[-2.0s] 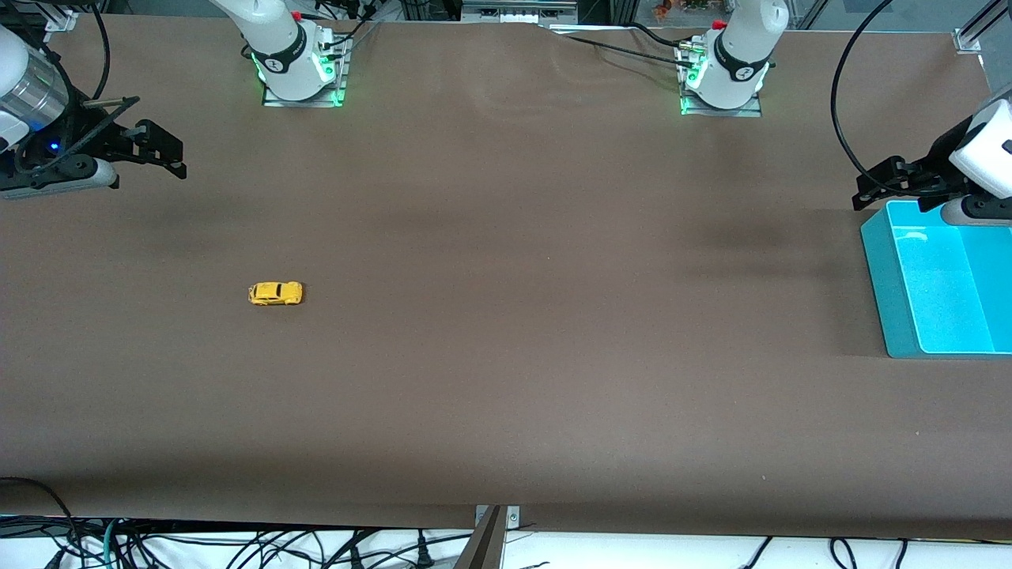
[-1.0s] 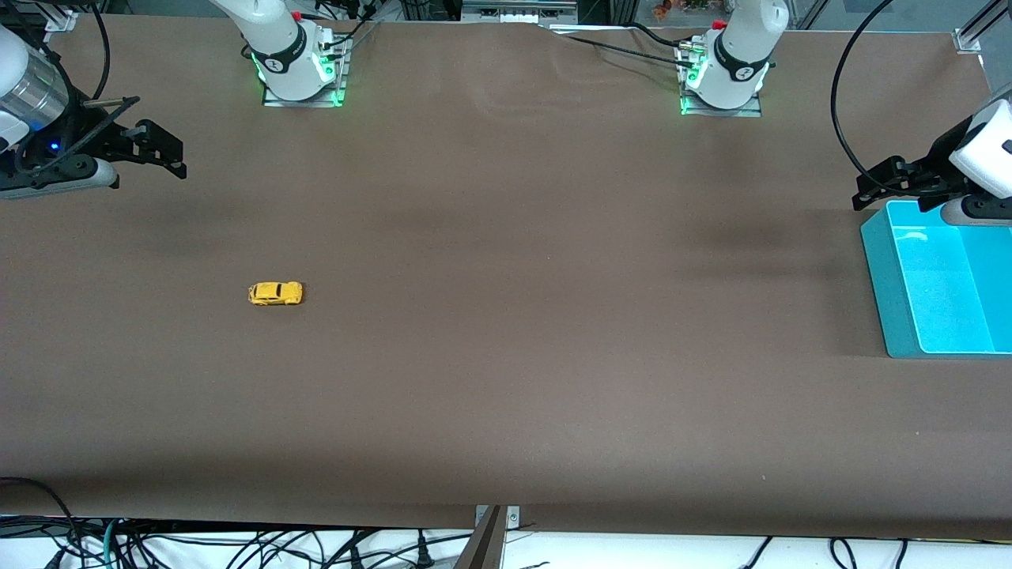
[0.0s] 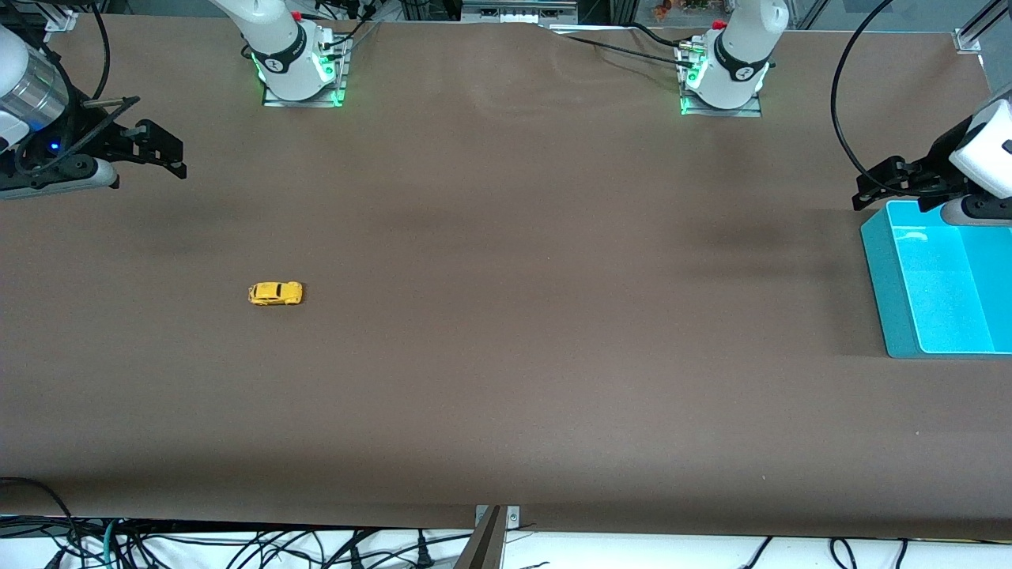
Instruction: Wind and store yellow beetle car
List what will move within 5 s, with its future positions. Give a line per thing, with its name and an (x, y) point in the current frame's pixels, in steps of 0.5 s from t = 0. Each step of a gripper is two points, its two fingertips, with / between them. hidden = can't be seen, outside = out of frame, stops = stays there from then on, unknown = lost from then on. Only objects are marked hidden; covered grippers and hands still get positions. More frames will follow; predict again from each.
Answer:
robot's right gripper: (120, 182)/(181, 173) (121, 181)/(182, 172) (137, 192)/(195, 183) (182, 234)/(234, 223) (228, 258)/(268, 231) (252, 282)/(272, 242) (267, 296)/(276, 256) (270, 303)/(275, 264) (270, 299)/(273, 274) stops

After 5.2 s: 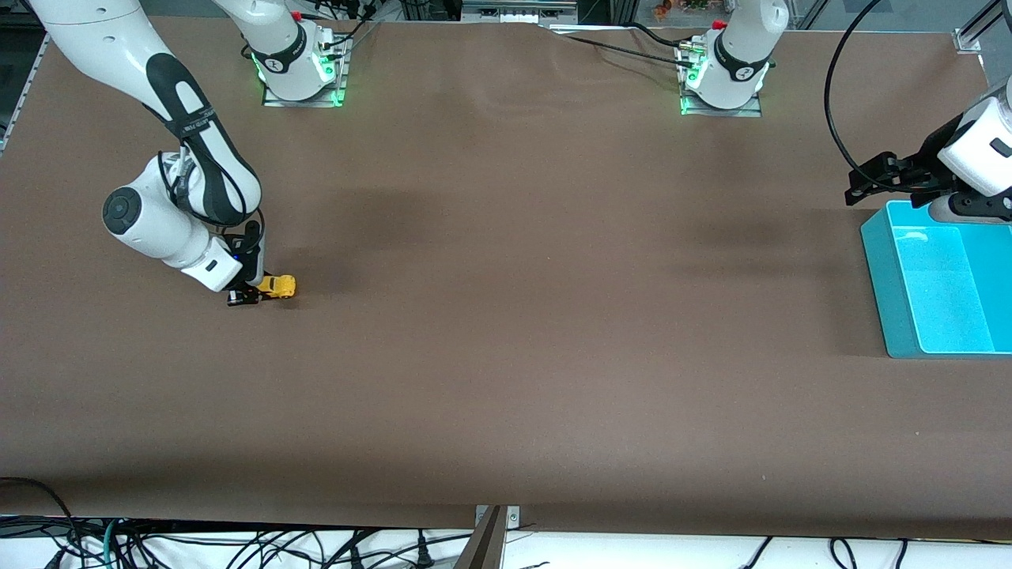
yellow beetle toy car: (270, 286) (257, 288) (246, 288) (230, 290) (215, 291) (206, 292) (199, 293) (201, 294) (236, 294) (368, 291) (523, 288)
robot's right gripper: (264, 297)/(265, 279) (253, 298)/(253, 280) (242, 299)/(242, 281) (222, 301)/(223, 283) (210, 302)/(211, 284) (199, 303)/(200, 285) (192, 304)/(193, 286) (190, 305)/(193, 286) (188, 315)/(193, 277) (185, 323)/(194, 284) (179, 313)/(193, 269)

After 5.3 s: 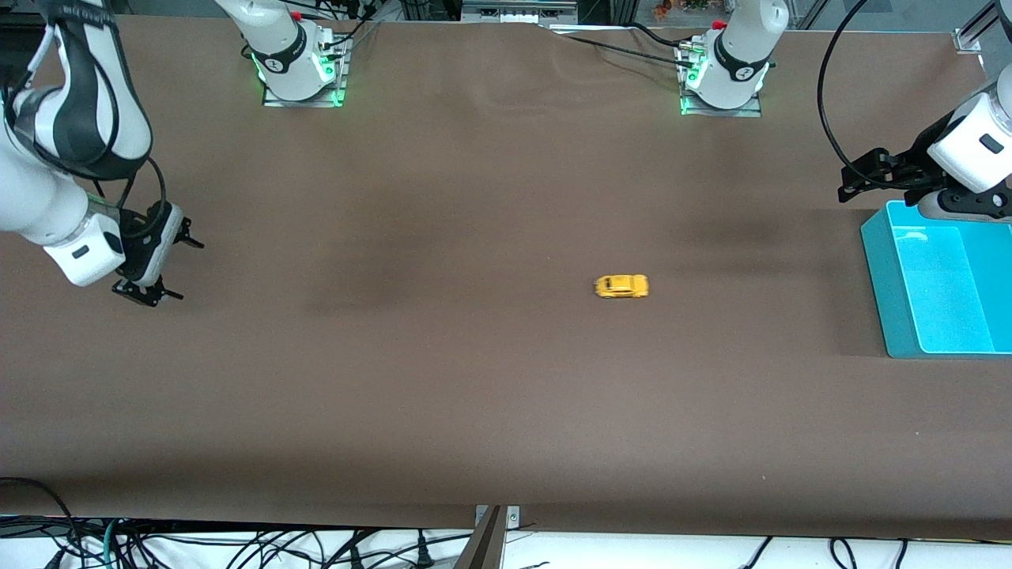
yellow beetle toy car: (621, 286) (694, 285) (716, 284) (718, 284) (718, 284) (718, 284) (718, 284) (718, 284) (720, 282) (749, 278) (815, 271)
robot's left gripper: (844, 195)/(903, 199) (844, 191)/(903, 195) (848, 178)/(903, 200) (835, 177)/(875, 216) (794, 227)/(818, 271) (748, 248)/(757, 290) (728, 259)/(732, 300) (714, 263)/(717, 299) (713, 273)/(715, 293) (737, 268)/(739, 290) (827, 253)/(830, 277)
robot's right gripper: (179, 295)/(198, 248) (175, 256)/(207, 210) (166, 218)/(215, 181) (135, 180)/(196, 161) (123, 161)/(187, 151) (123, 174)/(187, 165) (114, 180)/(177, 173) (104, 181)/(167, 175) (104, 184)/(168, 178) (106, 182)/(169, 176) (109, 176)/(171, 170)

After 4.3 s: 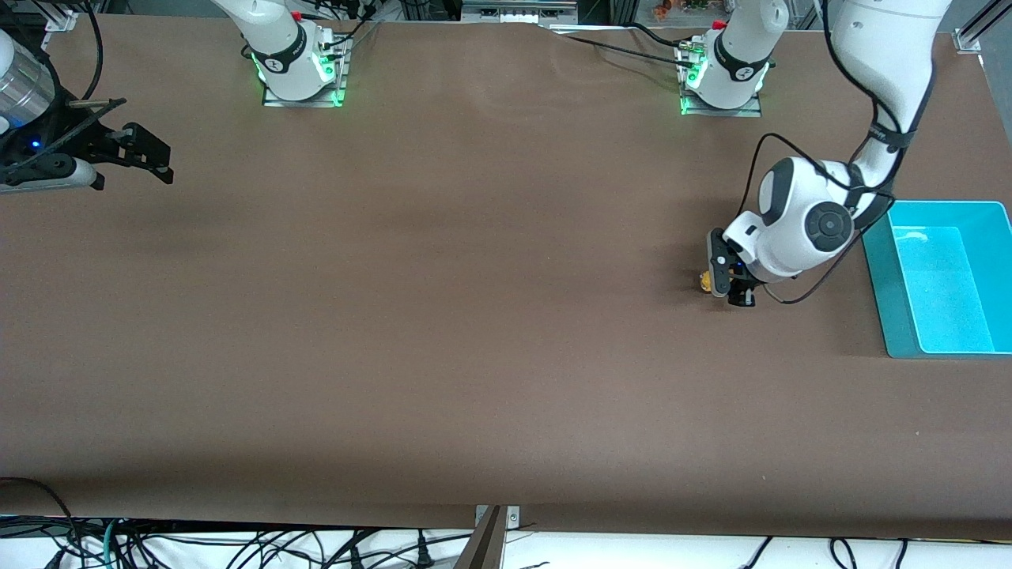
yellow beetle toy car: (726, 281) (793, 272) (857, 268) (922, 264) (946, 269) (934, 271) stops
robot's left gripper: (721, 272)/(723, 292) (790, 259)/(793, 283) (902, 239)/(904, 265) (952, 233)/(955, 256) (941, 262)/(943, 283) (924, 262)/(926, 282) (933, 253)/(934, 293) (975, 244)/(984, 288) (983, 223)/(1005, 271) (949, 212)/(978, 260) (897, 203)/(940, 244)

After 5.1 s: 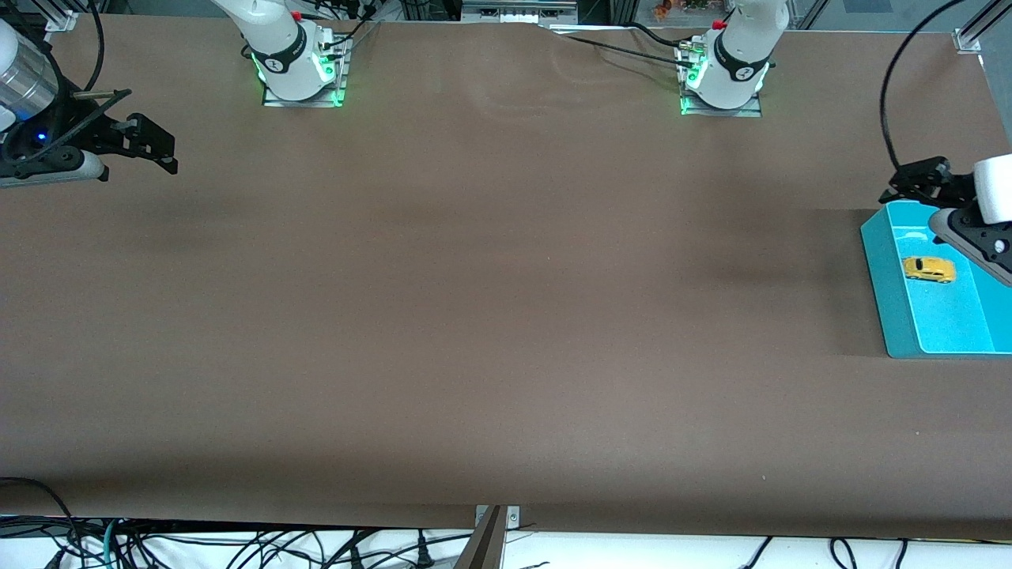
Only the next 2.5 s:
robot's left gripper: (887, 198)/(935, 235) (821, 195)/(877, 213) (811, 187)/(871, 193) (821, 201)/(880, 203) (826, 202)/(886, 205) (832, 200)/(892, 205)

